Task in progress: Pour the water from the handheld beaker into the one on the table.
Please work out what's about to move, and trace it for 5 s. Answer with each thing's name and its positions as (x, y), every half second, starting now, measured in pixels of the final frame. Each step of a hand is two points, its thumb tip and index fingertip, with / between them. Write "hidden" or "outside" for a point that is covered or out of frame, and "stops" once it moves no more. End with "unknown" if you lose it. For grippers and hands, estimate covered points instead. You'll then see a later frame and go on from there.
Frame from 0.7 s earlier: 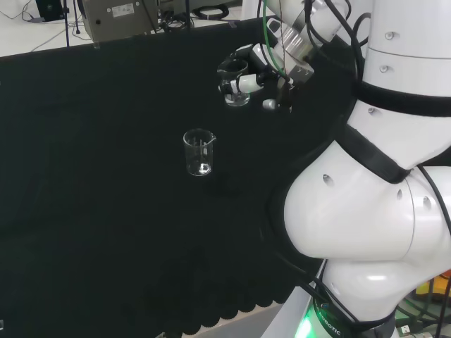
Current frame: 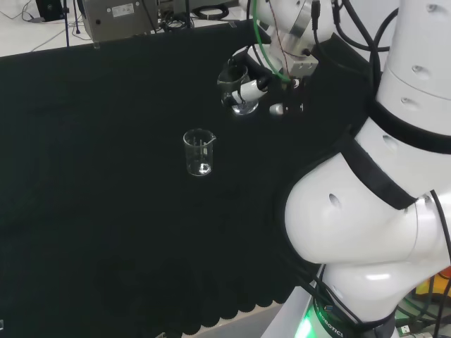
clear glass beaker: (237, 90) (229, 103) (220, 115) (214, 119) (214, 119) (214, 116) (213, 111) (212, 111) (213, 118) (213, 125) (213, 131)
white and black robot hand: (224, 101)/(227, 68) (218, 118)/(216, 81) (211, 134)/(205, 94) (206, 140)/(200, 99) (209, 142)/(202, 100) (209, 138)/(202, 98) (206, 131)/(201, 93) (204, 130)/(201, 93) (206, 135)/(201, 100) (208, 141)/(201, 106) (209, 146)/(201, 112)

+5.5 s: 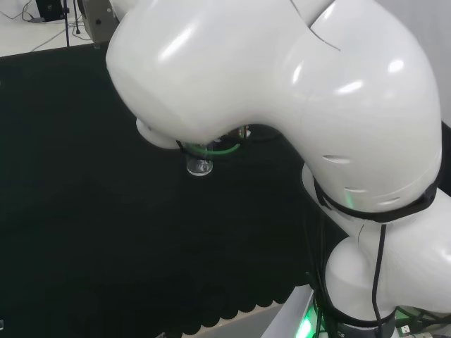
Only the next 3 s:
white and black robot hand: (209, 148)/(201, 115) (209, 148)/(200, 116) (209, 148)/(200, 117) (209, 148)/(200, 117) (209, 148)/(200, 118) (209, 144)/(200, 114) (209, 133)/(200, 101)

